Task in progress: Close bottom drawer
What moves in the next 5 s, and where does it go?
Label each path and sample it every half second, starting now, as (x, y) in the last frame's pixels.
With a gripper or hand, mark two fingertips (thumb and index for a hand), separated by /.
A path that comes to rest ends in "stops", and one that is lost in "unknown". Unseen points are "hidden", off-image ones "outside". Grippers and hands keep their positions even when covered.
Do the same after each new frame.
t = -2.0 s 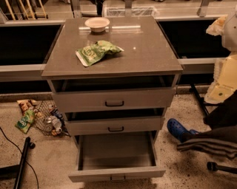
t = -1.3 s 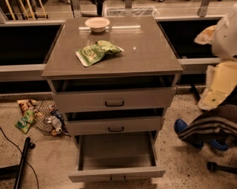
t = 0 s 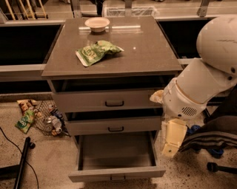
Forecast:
robot gripper with yellow fingers: (150, 99)/(165, 156) (142, 114)/(152, 169) (131, 131)/(140, 181) (125, 140)/(132, 186) (124, 144)/(130, 188) (123, 154)/(126, 188) (121, 160)/(125, 188) (120, 167)/(125, 188) (120, 168)/(125, 188) (126, 174)/(129, 188) (126, 186)/(130, 188)
human hand on the left: outside outside outside outside (207, 85)/(199, 89) (211, 87)/(199, 96) (210, 97)/(198, 104) (213, 86)/(208, 93) (234, 69)/(231, 74) (211, 86)/(207, 90) outside
human hand on the right: outside outside outside outside (224, 79)/(217, 81) outside (229, 46)/(225, 45) outside outside outside (224, 69)/(223, 76)

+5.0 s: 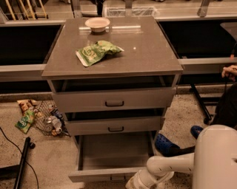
gray drawer with black handle: (117, 157) (117, 157) (117, 157) (117, 157) (117, 157) (117, 157) (117, 157) (117, 156) (116, 152) stops
robot gripper with yellow fingers: (126, 186)/(130, 188) (131, 187)/(135, 188) (134, 186)/(137, 188) (137, 185)/(140, 188) (137, 183)/(139, 188) (137, 183)/(139, 188) (137, 181)/(138, 188) (139, 175)/(141, 188) (141, 169)/(143, 188) (138, 171)/(139, 186) (135, 172)/(135, 182)
human hand on the left: outside outside outside (236, 137)/(232, 141) outside outside (221, 113)/(217, 119) (218, 108)/(212, 113) (213, 87)/(202, 92) outside outside
human hand on the right: (224, 69)/(223, 76) outside outside (206, 80)/(208, 85) (194, 77)/(194, 80) (178, 79)/(176, 78) outside outside outside outside (225, 69)/(226, 66)

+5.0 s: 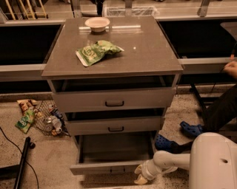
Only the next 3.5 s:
gray drawer with black handle: (116, 152) (116, 148) (116, 144) (116, 142) (116, 142) (116, 142) (116, 142) (115, 138)
robot gripper with yellow fingers: (135, 172)/(135, 182) (136, 164)/(135, 181) (137, 156)/(136, 180) (137, 152)/(136, 177) (134, 156)/(133, 170) (135, 157)/(135, 163) (136, 153)/(135, 162) (138, 146)/(136, 168)
human hand on the left: outside outside outside (218, 70)/(214, 75) (213, 70)/(210, 76) outside outside outside
human hand on the right: (225, 69)/(226, 66) outside outside outside outside outside outside (226, 40)/(225, 43)

